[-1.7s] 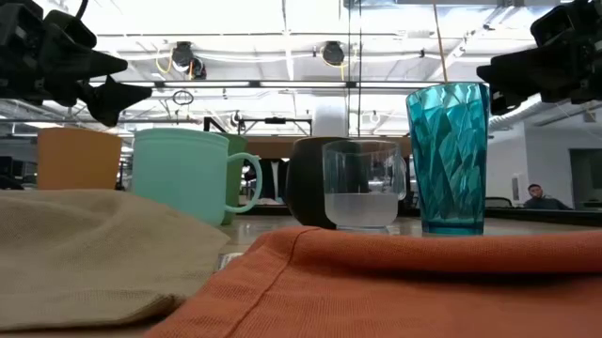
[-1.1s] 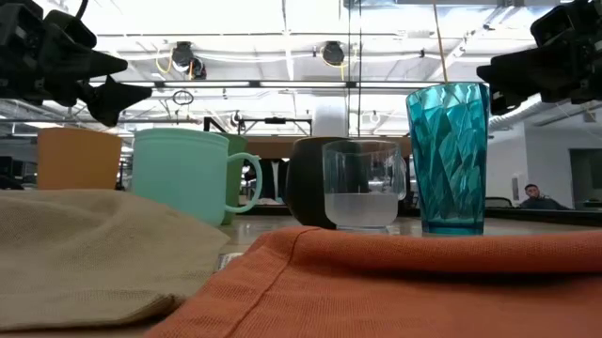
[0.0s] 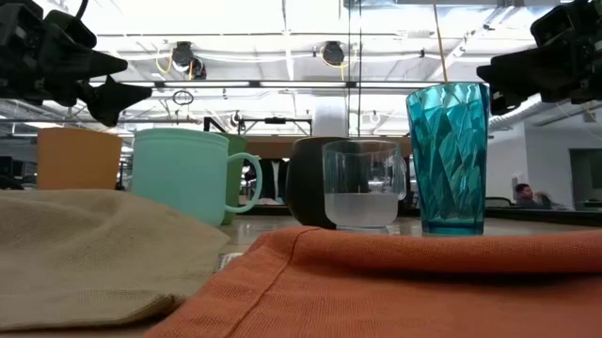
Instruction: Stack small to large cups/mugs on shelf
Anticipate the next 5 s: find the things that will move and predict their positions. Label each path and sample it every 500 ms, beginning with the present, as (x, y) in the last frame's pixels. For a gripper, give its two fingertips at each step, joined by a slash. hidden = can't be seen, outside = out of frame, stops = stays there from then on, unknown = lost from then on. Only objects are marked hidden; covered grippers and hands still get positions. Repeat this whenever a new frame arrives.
robot's left gripper: (150, 92)/(125, 67) (150, 92)/(125, 67) (151, 72)/(126, 44) (151, 70)/(126, 42) (153, 70)/(129, 42) (153, 70)/(129, 46) (150, 68)/(136, 56) (143, 61)/(142, 60) (143, 53)/(141, 51) stops
robot's right gripper: (492, 80)/(480, 87) (492, 80)/(480, 87) (492, 80)/(481, 87) (492, 79)/(480, 87) (492, 70)/(480, 78) (492, 69)/(480, 79) (478, 76)/(477, 77) (473, 74)/(472, 74) (473, 77)/(472, 78) (469, 85)/(462, 98) (467, 36)/(451, 64)

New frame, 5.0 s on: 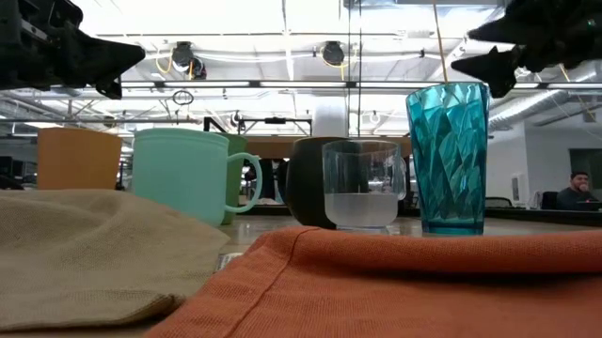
teal faceted tumbler: (450, 157) (450, 157) (450, 157) (450, 157) (450, 157) (450, 157) (450, 157) (453, 156) (455, 156) (448, 131) (435, 88)
robot's left gripper: (143, 53)/(141, 51) (145, 60)/(143, 59) (145, 63)/(143, 61) (145, 69)/(142, 68) stops
robot's right gripper: (467, 36)/(451, 64) (450, 39)/(439, 62) (459, 77)/(448, 94) (451, 101)/(442, 116) (441, 109)/(433, 123) (441, 114)/(433, 127) (438, 116)/(434, 124) (437, 120)/(437, 121) (438, 121)/(438, 121) (435, 106)/(435, 106) (430, 62)/(430, 62)

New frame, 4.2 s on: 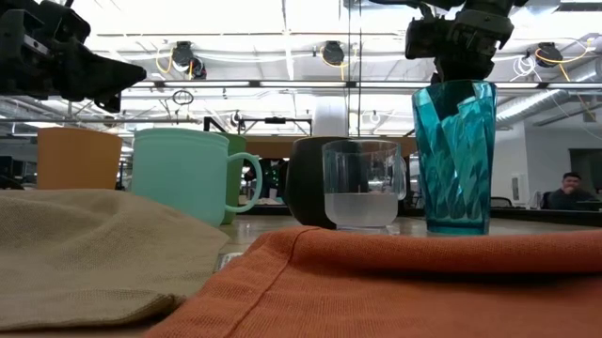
teal faceted tumbler: (455, 156) (443, 114) (430, 71) (388, 32) (379, 27) (378, 32) (379, 30) (381, 20) (380, 21) (376, 51) (378, 78)
robot's right gripper: (437, 120)/(437, 121) (425, 81)/(425, 81) (429, 49)/(429, 50) (402, 6)/(402, 6) (397, 2)/(397, 2) (394, 4)/(394, 4) outside outside outside (384, 28)/(384, 28) (384, 59)/(384, 59)

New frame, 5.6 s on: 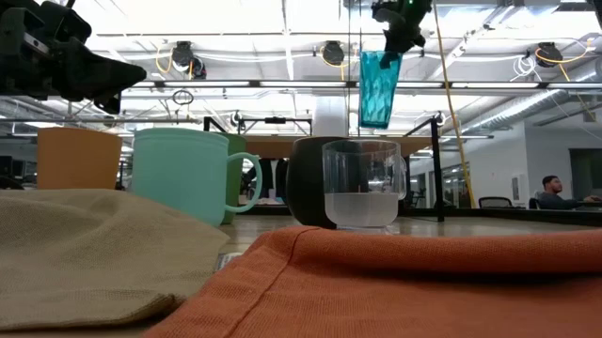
teal faceted tumbler: (379, 88) (381, 91) (380, 103) stops
robot's right gripper: (385, 70)/(385, 70) (386, 74)/(386, 74) (383, 87)/(383, 87) (383, 88)/(383, 88) (387, 89)/(387, 89) (388, 89)/(388, 89) (385, 88)/(385, 88) (384, 88)/(384, 88) (382, 87)/(383, 88) (380, 86)/(382, 88) (378, 85)/(380, 87)

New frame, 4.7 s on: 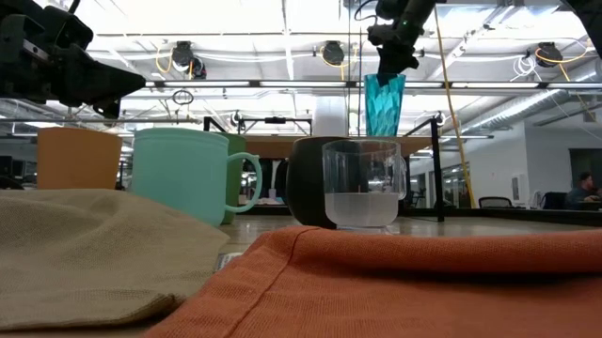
robot's left gripper: (144, 83)/(141, 81) (144, 83)/(141, 81) (144, 83)/(141, 81) (144, 83)/(141, 81) (143, 84)/(141, 82) (143, 84)/(141, 82) (145, 68)/(142, 65) (145, 57)/(142, 54) (140, 48)/(137, 45) (140, 40)/(137, 36) (140, 39)/(137, 36)
robot's right gripper: (377, 85)/(380, 87) (379, 86)/(382, 88) (378, 93)/(380, 95) (377, 93)/(381, 95) (378, 88)/(383, 91) (370, 59)/(374, 63) outside outside outside outside outside

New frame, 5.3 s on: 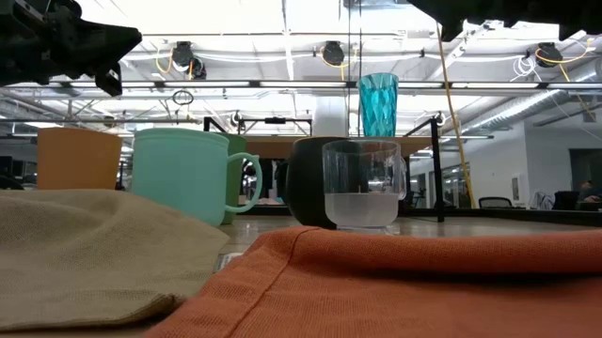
robot's left gripper: (140, 36)/(137, 33) (142, 32)/(140, 30) (146, 35)/(144, 32) (164, 36)/(156, 19) (196, 57)/(189, 46) (203, 85)/(195, 79) (210, 116)/(203, 113) (210, 125)/(204, 123) (209, 149)/(202, 148) stops
robot's right gripper: outside outside outside outside outside outside outside/(409, 1) stops

